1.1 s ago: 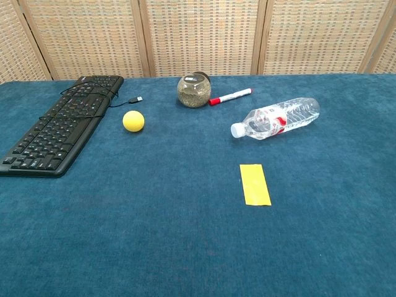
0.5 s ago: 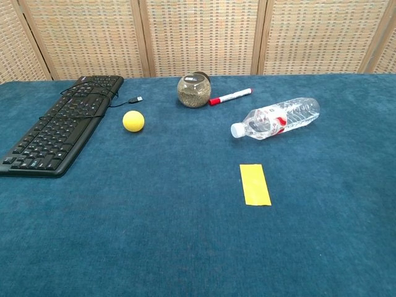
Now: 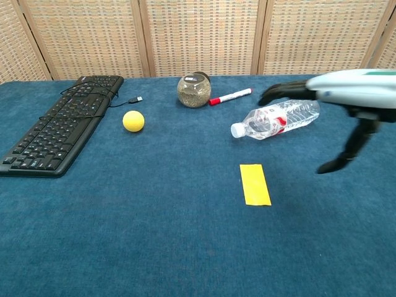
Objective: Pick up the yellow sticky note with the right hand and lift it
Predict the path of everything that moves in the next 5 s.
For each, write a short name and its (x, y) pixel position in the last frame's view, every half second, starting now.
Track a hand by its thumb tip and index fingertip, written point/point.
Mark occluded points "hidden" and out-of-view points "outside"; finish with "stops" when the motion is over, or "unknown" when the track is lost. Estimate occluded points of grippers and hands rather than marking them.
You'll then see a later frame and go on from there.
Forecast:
right robot hand: (319, 171)/(260, 103) (266, 192)/(222, 147) (254, 207)/(215, 167) (254, 209)/(218, 173) (260, 207)/(225, 174) (264, 193)/(232, 160) (266, 187)/(236, 155) (261, 203)/(234, 173) (260, 198)/(239, 174) (257, 193)/(249, 182) (255, 187)/(250, 180)

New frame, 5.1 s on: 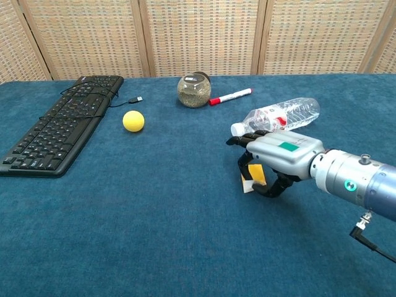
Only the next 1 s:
yellow sticky note: (253, 178) (263, 129) (222, 139)
right robot hand: (254, 186)/(249, 179) (262, 120)/(258, 112) (226, 121)/(223, 113)

